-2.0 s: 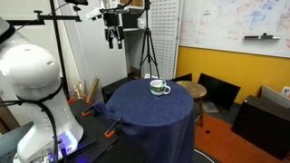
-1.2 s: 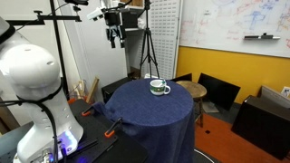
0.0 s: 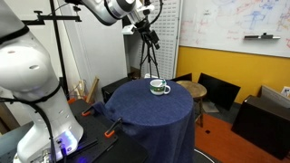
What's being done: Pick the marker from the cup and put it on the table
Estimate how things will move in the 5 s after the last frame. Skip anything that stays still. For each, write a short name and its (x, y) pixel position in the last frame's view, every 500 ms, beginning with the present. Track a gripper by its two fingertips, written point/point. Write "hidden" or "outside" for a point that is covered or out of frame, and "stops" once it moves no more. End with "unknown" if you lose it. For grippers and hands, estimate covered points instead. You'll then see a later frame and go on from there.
gripper: (158, 48)/(151, 47) (162, 56)/(154, 54) (164, 62)/(157, 60) (165, 63)/(157, 61) (165, 71)/(157, 68) (166, 74)/(158, 71) (166, 75)/(158, 72) (165, 80)/(157, 77) (164, 83)/(157, 80) (163, 83)/(158, 80) (162, 83)/(160, 82)

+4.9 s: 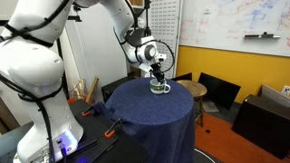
green and white marker: (160, 86) (160, 86) (159, 84) (160, 80) (162, 74) (163, 74) (164, 77) (162, 80) (160, 80) (157, 81) (154, 83)
gripper: (162, 83)/(159, 81) (162, 82)/(161, 82) (162, 80)/(161, 80) (163, 76)/(161, 76) (164, 70)/(163, 70) (166, 70)/(165, 69) (167, 75)/(167, 74) (165, 78)/(165, 76) (164, 79)/(163, 77) (158, 79)/(157, 77) (153, 86)/(152, 84)

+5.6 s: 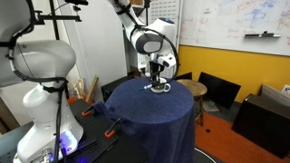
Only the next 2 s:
green and white marker: (150, 86) (152, 88) (153, 93) (154, 99) (155, 104)
gripper: (154, 87)/(153, 85) (156, 89)/(155, 87) (157, 91)/(156, 87) stops

